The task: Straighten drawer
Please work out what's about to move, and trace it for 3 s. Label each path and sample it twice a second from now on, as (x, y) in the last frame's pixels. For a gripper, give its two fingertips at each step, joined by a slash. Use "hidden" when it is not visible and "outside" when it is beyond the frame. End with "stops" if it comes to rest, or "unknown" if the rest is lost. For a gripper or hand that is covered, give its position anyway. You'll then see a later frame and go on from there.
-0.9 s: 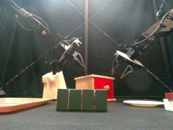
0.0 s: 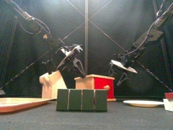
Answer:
wooden box with red drawer: (95, 88) (99, 88) (102, 88) (106, 88) (111, 88) stops
left gripper: (85, 77)/(83, 78) (86, 77)/(85, 78) (87, 76)/(86, 78) (89, 76)/(87, 77) (93, 74)/(91, 75) (94, 68)/(93, 69) (96, 55)/(95, 56)
right gripper: (109, 79)/(118, 85) (113, 77)/(121, 83) (116, 75)/(124, 81) (119, 73)/(127, 79) (123, 72)/(131, 79) (124, 70)/(132, 77) (125, 68)/(132, 75)

